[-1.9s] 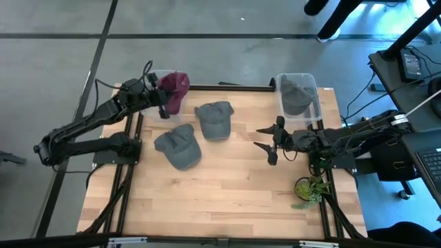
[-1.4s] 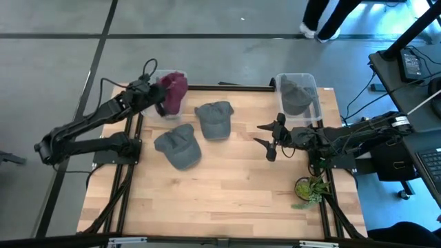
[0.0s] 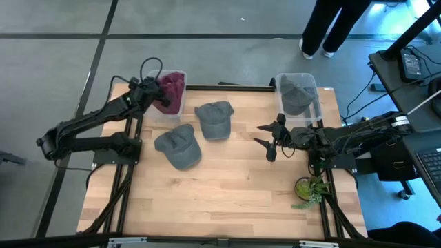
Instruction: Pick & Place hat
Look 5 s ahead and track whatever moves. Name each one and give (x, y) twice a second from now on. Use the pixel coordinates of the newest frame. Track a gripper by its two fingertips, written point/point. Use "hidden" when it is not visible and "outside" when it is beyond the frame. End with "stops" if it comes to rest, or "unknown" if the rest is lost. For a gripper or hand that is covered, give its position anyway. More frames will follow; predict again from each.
grey cap: (215, 119) (215, 119) (215, 119) (215, 119) (215, 119) (215, 119) (215, 117) (225, 124) (233, 137) (235, 150) (237, 153)
robot's left gripper: (155, 82)/(161, 86) (179, 87)/(184, 92) (205, 108)/(208, 115) (217, 132)/(218, 139) (218, 137)/(218, 143) (216, 131)/(217, 137) (216, 132)/(216, 133) (223, 137)/(223, 137) (226, 158)/(226, 158) (225, 174)/(225, 174) (226, 180)/(225, 180)
robot's right gripper: (254, 138)/(257, 128) (254, 139)/(257, 128) (254, 138)/(258, 128) (252, 140)/(256, 130) (251, 142)/(254, 132) (250, 142)/(254, 131) (251, 142)/(254, 131) (249, 140)/(253, 132) (253, 133)/(258, 125) (255, 143)/(257, 136) (255, 145)/(257, 138)

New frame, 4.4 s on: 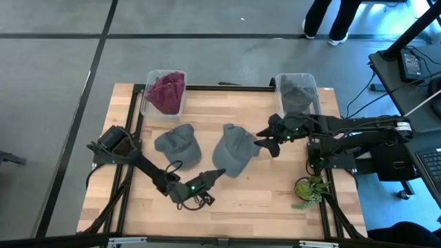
grey cap: (234, 149) (237, 153) (239, 156) (241, 159) (242, 157) (241, 155) (244, 150) (266, 120) (272, 103) (287, 99) (297, 96)
robot's left gripper: (225, 170)/(225, 170) (225, 179)/(225, 179) (226, 180)/(226, 180) (226, 180)/(226, 180) (227, 178)/(227, 178) (225, 174)/(226, 174) (224, 168)/(225, 170) (209, 141)/(214, 148) (208, 125)/(213, 131) (207, 120)/(213, 126) (207, 120)/(213, 125)
robot's right gripper: (255, 143)/(257, 135) (255, 145)/(257, 138) (256, 148)/(257, 141) (255, 150)/(256, 142) (254, 147)/(254, 144) (253, 143)/(254, 142) (253, 140)/(253, 139) (264, 120)/(265, 118) (287, 93)/(288, 91) (308, 82)/(309, 81) (312, 85)/(313, 84)

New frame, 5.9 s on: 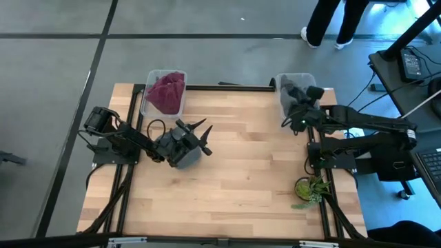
grey cap: (179, 146) (179, 146) (179, 146) (179, 146) (179, 146) (179, 146) (179, 146) (188, 156) (198, 165) (197, 163) (197, 161)
robot's left gripper: (207, 119)/(212, 125) (207, 119)/(212, 125) (207, 119)/(212, 125) (200, 117)/(207, 122) (210, 137)/(214, 144) (213, 158)/(214, 165) (180, 146)/(183, 152) (184, 151)/(187, 156) (196, 154)/(198, 161) (186, 143)/(189, 148) (185, 146)/(189, 150)
robot's right gripper: (297, 101)/(298, 100) (300, 100)/(301, 98) (303, 96)/(307, 92) (296, 91)/(304, 85) (256, 119)/(259, 110) (246, 141)/(248, 131) (246, 137)/(249, 127) stops

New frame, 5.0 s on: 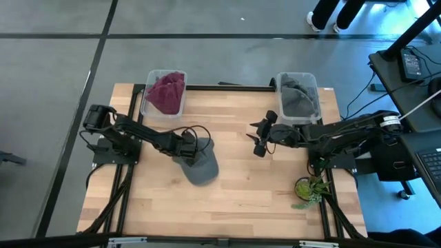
grey cap: (197, 161) (197, 161) (197, 162) (208, 161) (220, 159) (225, 157) (225, 157) (226, 159) (234, 152) (257, 130) (286, 104)
robot's left gripper: (185, 146)/(189, 150) (186, 145)/(190, 150) (191, 148)/(191, 149) (200, 146)/(200, 146) (222, 140)/(222, 140) (224, 141)/(224, 141) (225, 142)/(225, 142) (225, 142)/(225, 143) (226, 140)/(226, 146) (223, 139)/(224, 147) (221, 136)/(222, 143)
robot's right gripper: (247, 134)/(250, 125) (247, 135)/(250, 126) (247, 135)/(250, 126) (246, 138)/(248, 129) (238, 141)/(239, 132) (234, 147)/(236, 139) (233, 148)/(233, 144) (233, 146)/(233, 146) (235, 144)/(235, 144) (251, 132)/(251, 132) (291, 92)/(291, 92)

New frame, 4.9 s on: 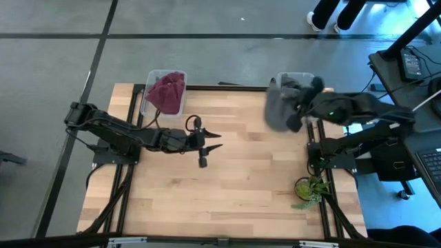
grey cap: (283, 107) (297, 95) (297, 95) (298, 98) (295, 99) (298, 95) (297, 99) (298, 98) (297, 103) stops
robot's left gripper: (221, 136)/(222, 144) (220, 133)/(222, 140) (220, 133)/(222, 140) (220, 133)/(222, 140) (220, 132)/(221, 139) (219, 132)/(221, 139) (219, 133)/(221, 140) (219, 131)/(221, 138) (217, 125)/(219, 132) (215, 118)/(218, 125) (217, 122)/(220, 128)
robot's right gripper: (283, 100)/(283, 100) (300, 89)/(300, 89) (313, 81)/(313, 81) (309, 89)/(309, 89) (308, 89)/(308, 89) (312, 85)/(312, 85) (307, 91)/(307, 91) (306, 93)/(306, 93) (307, 104)/(307, 104) (315, 95)/(315, 95) (310, 101)/(311, 100)

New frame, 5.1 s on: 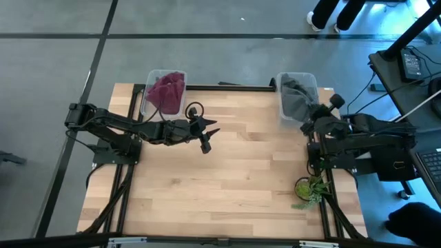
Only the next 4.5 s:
robot's right gripper: (308, 104)/(309, 103) (313, 100)/(313, 100) (306, 104)/(306, 103) (307, 102)/(308, 101) (303, 99)/(312, 92) (294, 117)/(300, 106) (294, 116)/(302, 107) (296, 114)/(306, 106) (290, 121)/(299, 114) (286, 115)/(295, 108)

